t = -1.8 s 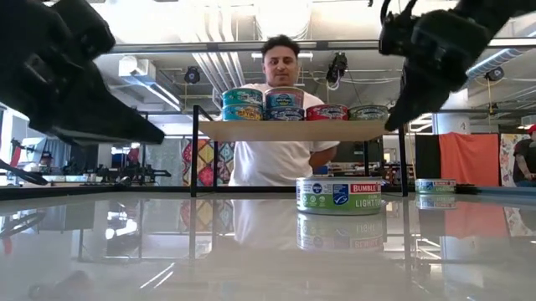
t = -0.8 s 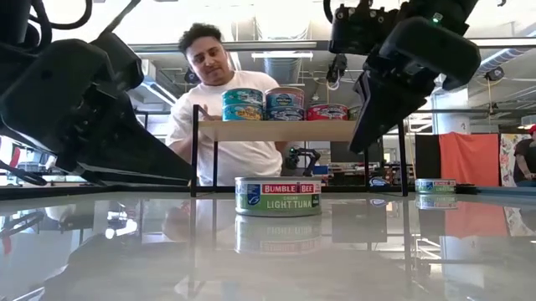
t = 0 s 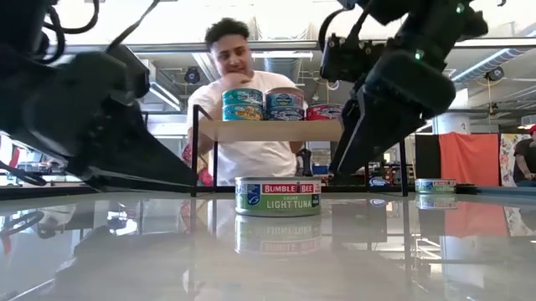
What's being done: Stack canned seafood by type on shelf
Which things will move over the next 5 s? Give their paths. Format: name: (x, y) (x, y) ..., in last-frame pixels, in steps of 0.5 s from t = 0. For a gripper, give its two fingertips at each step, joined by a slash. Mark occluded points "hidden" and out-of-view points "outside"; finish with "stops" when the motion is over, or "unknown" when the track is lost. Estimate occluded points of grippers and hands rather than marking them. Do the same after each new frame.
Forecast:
green Bumble Bee tuna can: (278, 196) (278, 196) (276, 196) (279, 196) (281, 195) (280, 193) (310, 115) (334, 41) (330, 78) (328, 93) (327, 95)
robot's left gripper: (191, 188)/(195, 181) (203, 194)/(211, 190) (222, 208)/(233, 207) (225, 207)/(236, 206) (229, 203)/(241, 202) (232, 197)/(244, 196) (180, 150)/(183, 142) (158, 120)/(153, 107) (166, 83)/(162, 66) (169, 64)/(167, 47) (184, 72)/(185, 59)
robot's right gripper: (344, 174)/(334, 173) (332, 216)/(317, 205) (297, 218)/(285, 207) (296, 212)/(288, 207) (288, 208)/(287, 209) (285, 206)/(286, 208) (323, 111)/(314, 134) (341, 48)/(343, 58) (336, 86)/(340, 93) (331, 98)/(335, 108) (329, 96)/(332, 106)

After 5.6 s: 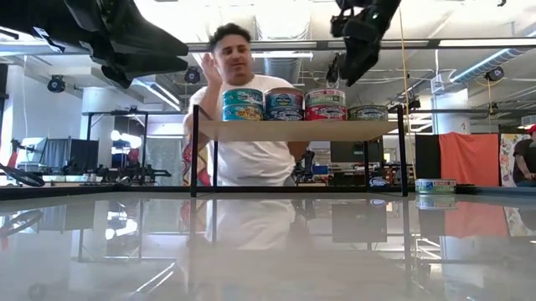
green Bumble Bee tuna can: (435, 186) (435, 186) (435, 186) (437, 187) (440, 187) (462, 189) (400, 191) (322, 193) (285, 194) (263, 195) (258, 195)
robot's left gripper: (188, 65)/(189, 52) (187, 63)/(188, 53) (173, 68)/(169, 59) (165, 80)/(161, 72) (165, 94)/(162, 88) (159, 80)/(151, 71) (147, 72)/(135, 60) (122, 84)/(107, 71) (151, 135)/(146, 127) (164, 169)/(162, 162) (162, 170)/(161, 166)
robot's right gripper: (340, 80)/(345, 87) (385, 75)/(410, 76) (415, 132)/(431, 134) (429, 170)/(429, 170) (434, 182)/(434, 182) (468, 184)/(468, 184) (438, 196)/(438, 196) (281, 145)/(281, 145) (354, 158)/(354, 158) (307, 188)/(307, 188) (272, 135)/(272, 135)

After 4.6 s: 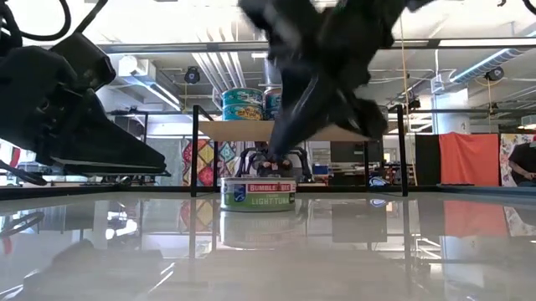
green Bumble Bee tuna can: (258, 195) (258, 195) (258, 195) (260, 195) (264, 195) (264, 176) (288, 45) (314, 50) (318, 78) hidden hidden
robot's left gripper: (164, 168)/(162, 163) (162, 171)/(160, 167) (178, 177)/(182, 171) (192, 204)/(199, 199) (215, 207)/(224, 204) (224, 199)/(234, 197) (193, 101)/(192, 90) (243, 47)/(245, 36) (288, 16)/(292, 3) (292, 64)/(299, 57) (309, 90)/(315, 84)
robot's right gripper: (278, 161)/(278, 161) (282, 139)/(282, 140) (324, 194)/(321, 186) (283, 189)/(282, 187) (261, 207)/(260, 199) (265, 202)/(266, 197) (280, 18)/(276, 43) (316, 62)/(323, 65) (311, 79)/(315, 85) (312, 101)/(316, 106) (313, 108)/(317, 114)

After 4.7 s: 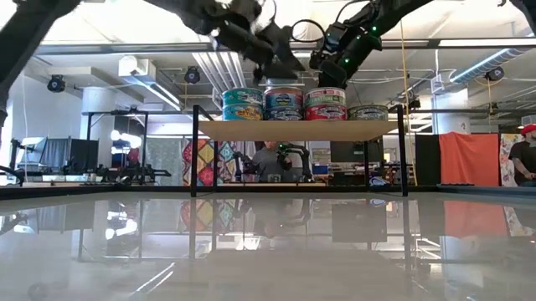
robot's left gripper: (298, 75)/(304, 69) (313, 94)/(318, 89) (313, 110)/(318, 105) (306, 114)/(312, 111) (311, 91)/(316, 86) (329, 12)/(331, 3) outside (187, 36)/(187, 35) (149, 51)/(149, 51) (150, 78)/(149, 78) (140, 75)/(139, 75)
robot's right gripper: (311, 106)/(314, 111) (312, 108)/(316, 114) (313, 111)/(317, 119) (316, 108)/(319, 116) (325, 65)/(329, 78) (325, 9)/(324, 18) outside outside outside outside (444, 1)/(443, 2)

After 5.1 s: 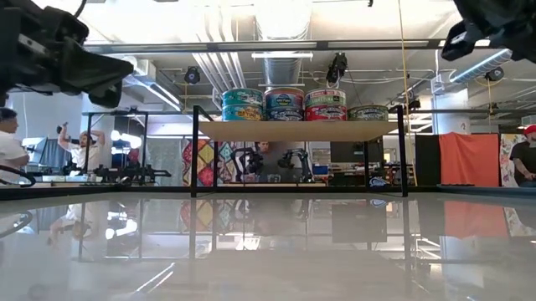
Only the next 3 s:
robot's left gripper: (134, 69)/(133, 69) (103, 49)/(103, 49) (103, 55)/(103, 55) stops
robot's right gripper: outside (442, 29)/(440, 30) (440, 80)/(439, 80) stops

